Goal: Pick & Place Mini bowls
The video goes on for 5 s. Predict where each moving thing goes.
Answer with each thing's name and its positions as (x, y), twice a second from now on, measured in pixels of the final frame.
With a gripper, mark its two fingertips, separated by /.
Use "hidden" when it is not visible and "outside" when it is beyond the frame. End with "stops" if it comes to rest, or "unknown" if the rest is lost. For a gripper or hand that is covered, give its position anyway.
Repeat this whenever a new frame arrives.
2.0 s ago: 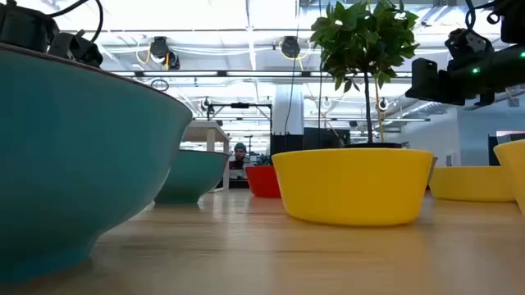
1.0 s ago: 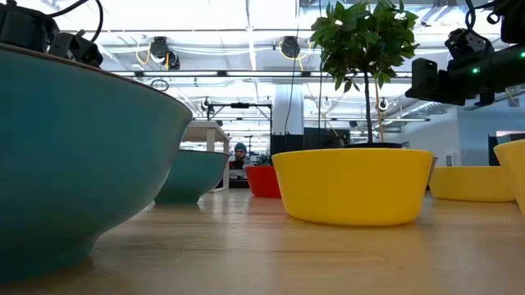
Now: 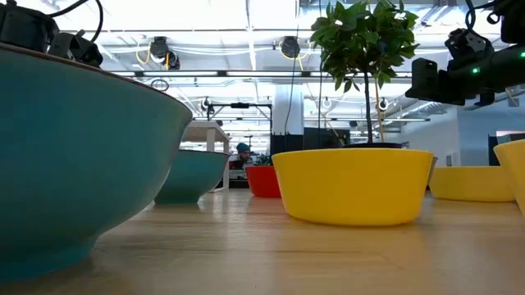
robot's left gripper: (142, 94)/(141, 92) (142, 94)/(141, 92) (142, 95)/(141, 92) (142, 94)/(141, 92) (142, 94)/(141, 92) (142, 94)/(141, 92) (142, 94)/(141, 92) (142, 94)/(141, 92) (142, 94)/(141, 92) (143, 48)/(142, 45) (135, 21)/(133, 18)

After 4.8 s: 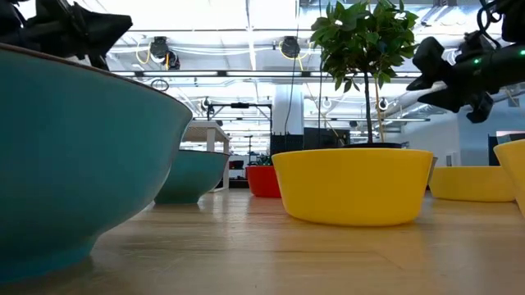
robot's left gripper: (134, 19)/(133, 16) (134, 19)/(132, 16) (136, 20)/(134, 17) (164, 34)/(164, 31) (154, 56)/(154, 50) (190, 71)/(192, 54) (183, 40)/(184, 21) (81, 36)/(83, 14) outside outside/(2, 164) (17, 144)/(29, 144)
robot's right gripper: (408, 90)/(418, 99) (410, 87)/(417, 100) (411, 83)/(417, 97) (406, 58)/(411, 71) (401, 39)/(406, 51) (394, 22)/(402, 31) (375, 21)/(379, 32) (370, 44)/(371, 57) stops

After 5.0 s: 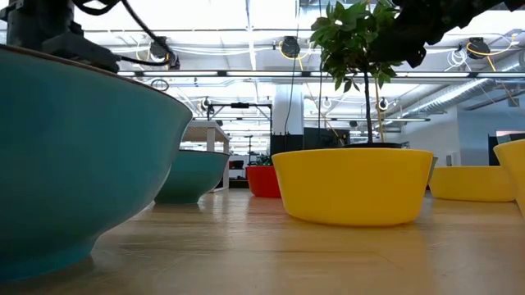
robot's left gripper: (17, 144)/(29, 144) (3, 156)/(16, 158) outside/(9, 174) (9, 165)/(9, 165) (160, 83)/(161, 83) (181, 87)/(181, 87) (154, 107)/(154, 107) (139, 107)/(142, 108) (146, 103)/(154, 104) (189, 76)/(198, 68) (181, 84)/(187, 69)
robot's right gripper: (370, 46)/(369, 57) (371, 48)/(369, 59) (371, 49)/(370, 59) (371, 49)/(369, 59) (368, 45)/(366, 55) (361, 41)/(363, 52) (359, 46)/(363, 56) (358, 52)/(363, 62) stops

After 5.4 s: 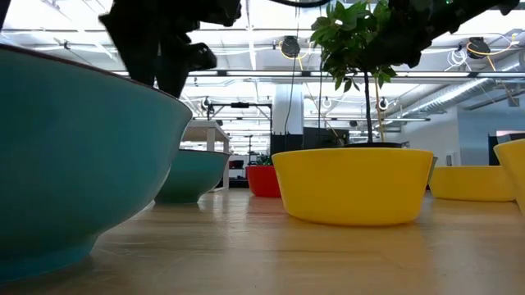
small teal bowl: (178, 176) (179, 176) (187, 165) (200, 121) (196, 71) (158, 97) (154, 104) (153, 107) (152, 109) hidden hidden
robot's left gripper: (166, 111)/(142, 100) (158, 160)/(133, 158) (166, 160)/(165, 160) (202, 85)/(201, 84) (190, 64)/(190, 64) (157, 89)/(157, 89) (153, 91)/(153, 91) (151, 91)/(154, 90) (146, 90)/(152, 90) (137, 88)/(142, 88) (124, 65)/(136, 55)

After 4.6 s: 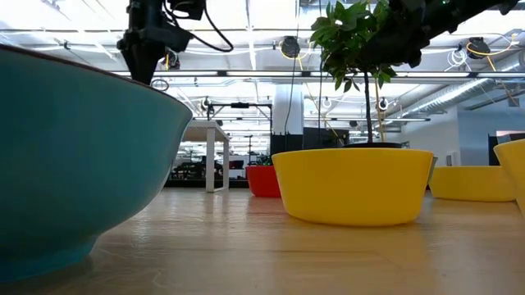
small yellow bowl: hidden hidden hidden hidden hidden hidden hidden (157, 166) (210, 174) (208, 180) (208, 180)
robot's left gripper: (136, 87)/(143, 86) (116, 56)/(129, 44) outside outside outside outside outside (159, 176)/(160, 176) (224, 171)/(226, 172) (237, 151)/(251, 146) (296, 123)/(303, 119)
robot's right gripper: (359, 53)/(362, 61) (360, 56)/(363, 64) (361, 56)/(363, 64) (360, 54)/(363, 62) (359, 49)/(362, 61) (364, 40)/(364, 53) (367, 33)/(367, 49) (369, 36)/(368, 51) (360, 38)/(361, 48) (354, 39)/(358, 48) (354, 43)/(358, 51)

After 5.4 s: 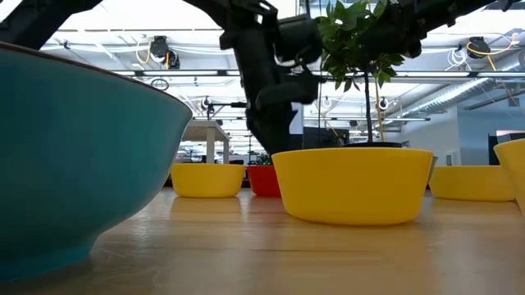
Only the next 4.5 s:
small yellow bowl: (208, 180) (193, 180) stops
small red bowl: (278, 181) (266, 177) (260, 134) (206, 69) (126, 69) (119, 84) hidden hidden hidden hidden
robot's left gripper: (281, 164)/(285, 163) (277, 171)/(277, 171) (285, 124)/(285, 124) (216, 47)/(217, 47) (139, 70)/(139, 70) (143, 86)/(144, 86) (143, 95)/(144, 95) (139, 98)/(140, 98) (133, 104)/(136, 105) (135, 98)/(142, 100)
robot's right gripper: (357, 41)/(361, 49) (358, 42)/(362, 49) (359, 43)/(362, 49) (353, 34)/(357, 43) (331, 39)/(337, 49) (327, 36)/(333, 48) (327, 35)/(332, 47) (327, 35)/(332, 47) (327, 35)/(332, 47) (325, 27)/(328, 40)

